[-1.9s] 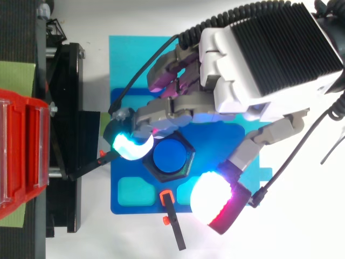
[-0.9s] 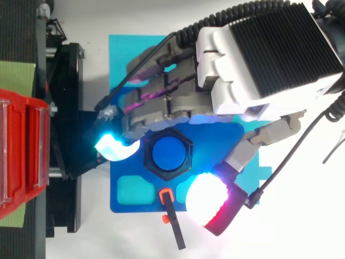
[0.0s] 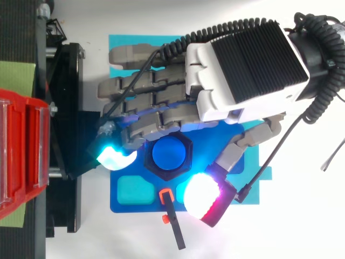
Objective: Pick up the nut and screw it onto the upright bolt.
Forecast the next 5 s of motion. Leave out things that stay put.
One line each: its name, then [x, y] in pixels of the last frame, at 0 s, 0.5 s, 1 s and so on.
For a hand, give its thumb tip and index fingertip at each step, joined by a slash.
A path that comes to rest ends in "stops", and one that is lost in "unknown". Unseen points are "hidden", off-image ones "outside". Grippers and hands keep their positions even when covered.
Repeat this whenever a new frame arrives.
five-fingered robot hand: [198, 202]/[114, 160] [200, 195]/[126, 154] [203, 174]/[145, 129] [208, 153]/[162, 107] [215, 151]/[153, 103] [215, 173]/[126, 120] [209, 193]/[125, 141] [206, 196]/[129, 146] [208, 182]/[141, 132] [224, 145]/[167, 101] [237, 125]/[154, 80]

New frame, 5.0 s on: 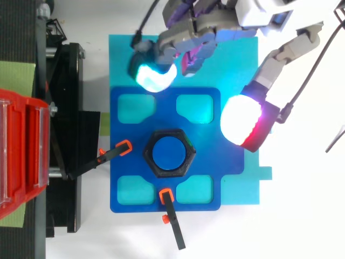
five-fingered robot hand: [237, 125]/[154, 80] [232, 142]/[149, 97] [227, 158]/[144, 113] [222, 174]/[139, 129] [223, 167]/[156, 124] [224, 160]/[173, 118] [226, 153]/[183, 113] [229, 152]/[166, 110] [228, 160]/[145, 117] [223, 172]/[129, 128] [221, 173]/[125, 130]

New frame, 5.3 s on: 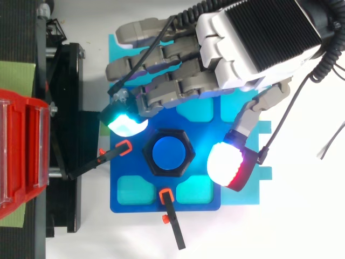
five-fingered robot hand: [222, 169]/[126, 127] [224, 165]/[142, 121] [225, 161]/[161, 117] [226, 157]/[171, 116] [227, 158]/[149, 117] [227, 159]/[126, 118] [225, 172]/[113, 132] [220, 190]/[115, 152] [220, 187]/[122, 151] [221, 183]/[130, 144] [222, 178]/[138, 137]

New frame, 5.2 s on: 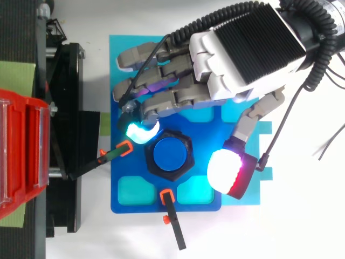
five-fingered robot hand: [222, 176]/[141, 134] [225, 169]/[152, 128] [227, 162]/[162, 122] [232, 160]/[161, 118] [234, 166]/[141, 125] [233, 173]/[136, 132] [233, 173]/[142, 131] [234, 162]/[162, 118] [239, 151]/[163, 109] [244, 152]/[139, 110] [239, 162]/[132, 119]

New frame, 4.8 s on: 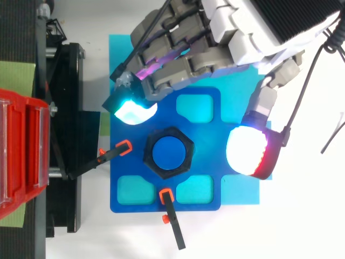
five-fingered robot hand: [245, 156]/[133, 114] [234, 170]/[130, 127] [229, 179]/[129, 136] [226, 181]/[129, 139] [220, 179]/[130, 138] [215, 177]/[131, 138] [214, 172]/[139, 132] [214, 168]/[144, 127] [215, 165]/[148, 124] [216, 162]/[151, 120] [216, 162]/[151, 120]

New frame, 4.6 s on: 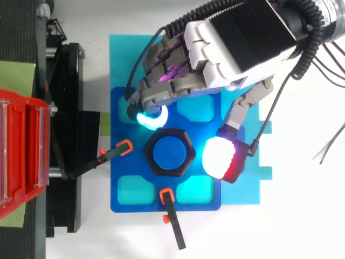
five-fingered robot hand: [216, 162]/[151, 120] [216, 162]/[152, 120] [217, 161]/[147, 119] [231, 152]/[136, 106] [294, 118]/[172, 54] [329, 85]/[208, 17] [325, 60]/[237, 6] outside outside [344, 70]/[298, 15] [344, 70]/[299, 15]

